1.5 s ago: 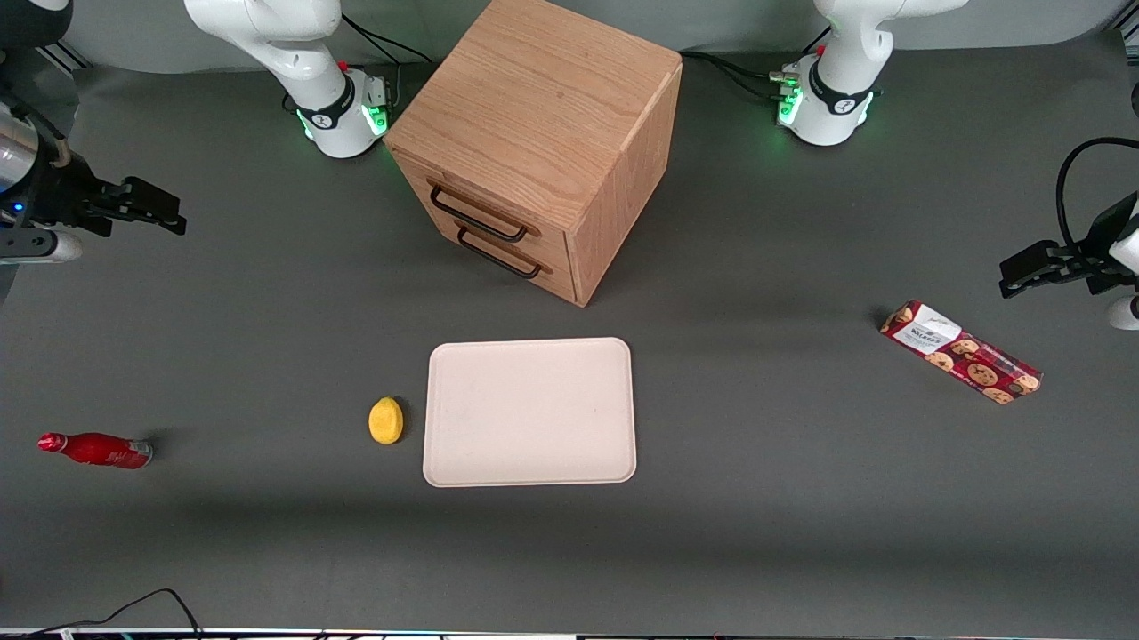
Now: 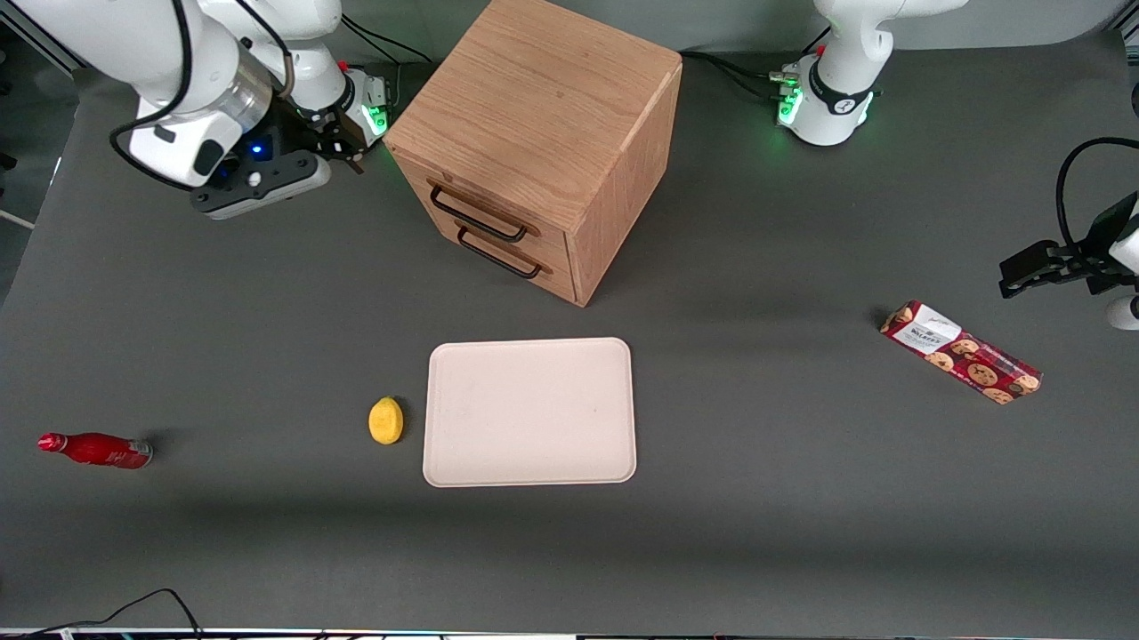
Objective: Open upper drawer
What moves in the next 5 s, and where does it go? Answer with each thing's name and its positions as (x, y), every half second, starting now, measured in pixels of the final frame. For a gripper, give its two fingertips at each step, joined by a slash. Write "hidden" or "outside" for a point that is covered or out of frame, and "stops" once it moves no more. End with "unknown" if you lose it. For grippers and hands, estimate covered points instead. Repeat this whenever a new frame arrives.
wooden upper drawer with black handle: (516, 162) (516, 162) (516, 162) (516, 162) (516, 162) (514, 166) (510, 172) (500, 187) (481, 215) (461, 244) (452, 258)
left gripper: (361, 171)/(359, 146) (378, 154)/(371, 134) (401, 144)/(383, 130) (434, 170)/(409, 158) (466, 192)/(442, 180) (476, 203)/(456, 193) (474, 215)/(459, 208) (461, 235)/(447, 229) (428, 269)/(409, 261) (395, 303)/(371, 294) (346, 296)/(328, 277)

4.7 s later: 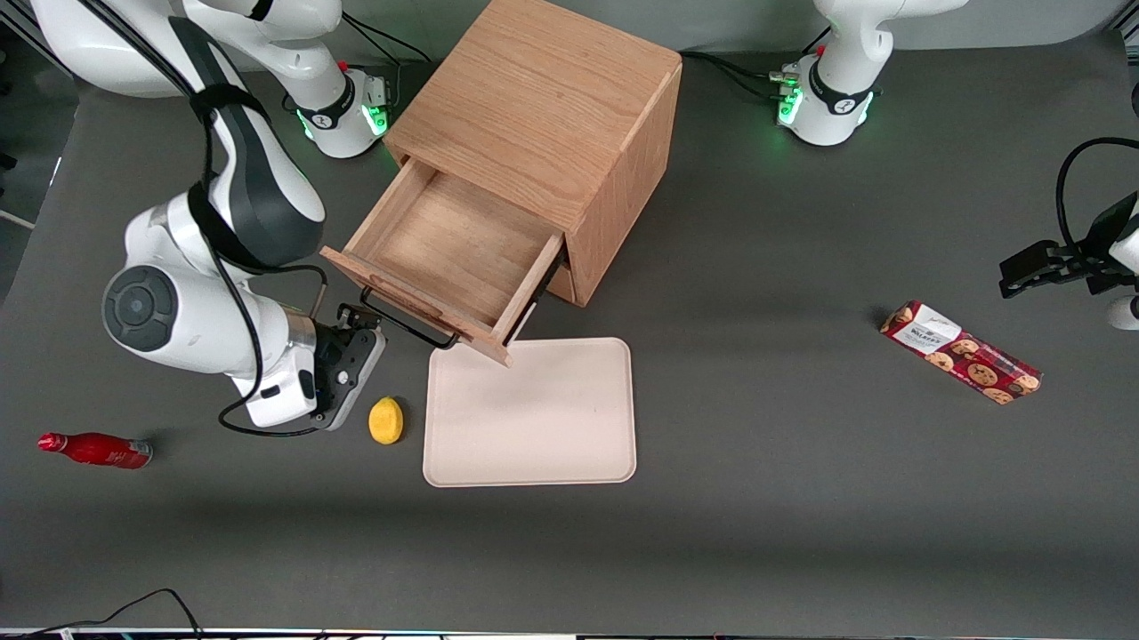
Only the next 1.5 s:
left gripper: (379, 320)/(352, 309) (315, 273)/(305, 247) (263, 231)/(256, 208) (212, 189)/(207, 169)

